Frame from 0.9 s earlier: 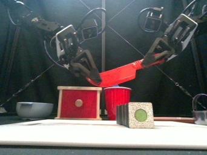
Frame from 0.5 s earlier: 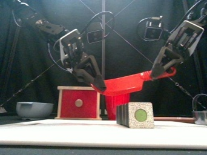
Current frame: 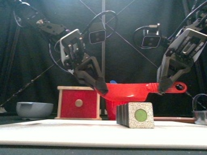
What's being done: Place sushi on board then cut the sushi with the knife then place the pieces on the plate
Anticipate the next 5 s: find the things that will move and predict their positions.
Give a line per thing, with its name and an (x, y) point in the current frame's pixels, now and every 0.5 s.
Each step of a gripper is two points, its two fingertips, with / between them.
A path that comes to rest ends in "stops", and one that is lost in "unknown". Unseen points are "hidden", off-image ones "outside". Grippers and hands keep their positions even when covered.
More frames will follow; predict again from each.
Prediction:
red plastic knife: (136, 91) (135, 92) (135, 92) (134, 93) (133, 94) (133, 96) (136, 107) (135, 107) (136, 99) (139, 89) (140, 92)
left gripper: (106, 94)/(103, 92) (106, 96)/(103, 94) (107, 97)/(104, 96) (107, 99)/(104, 97) (106, 101)/(103, 99) (106, 102)/(103, 100) (106, 113)/(103, 111) (107, 112)/(104, 110) (108, 104)/(105, 102) (109, 93)/(106, 91) (108, 95)/(106, 93)
right gripper: (161, 93)/(159, 92) (160, 93)/(158, 92) (160, 94)/(158, 92) (159, 94)/(158, 92) (158, 94)/(156, 92) (158, 96)/(156, 95) (161, 109)/(159, 107) (158, 108)/(156, 106) (160, 101)/(158, 99) (165, 92)/(163, 91) (167, 95)/(164, 94)

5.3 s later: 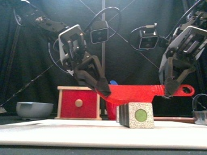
red plastic knife: (141, 93) (140, 101) (139, 111) (138, 107) (137, 92) (140, 88) (142, 92) (141, 92) (141, 93) (144, 98) (147, 103)
wooden toy sushi roll: (136, 115) (136, 115) (136, 115) (136, 115) (136, 115) (136, 115) (136, 115) (136, 115) (137, 115) (140, 115) (143, 115)
left gripper: (108, 96)/(105, 94) (107, 106)/(104, 104) (106, 117)/(103, 114) (106, 113)/(103, 111) (106, 96)/(103, 95) (107, 92)/(104, 90) (107, 95)/(104, 93) (107, 96)/(104, 94) (107, 98)/(104, 96) (107, 104)/(104, 101) (106, 109)/(104, 107)
right gripper: (168, 97)/(165, 96) (168, 104)/(165, 102) (167, 112)/(164, 110) (164, 109)/(162, 107) (164, 94)/(162, 93) (170, 90)/(167, 89) (172, 95)/(169, 94) (171, 95)/(168, 94) (172, 96)/(169, 95) (176, 101)/(173, 100) (181, 106)/(177, 104)

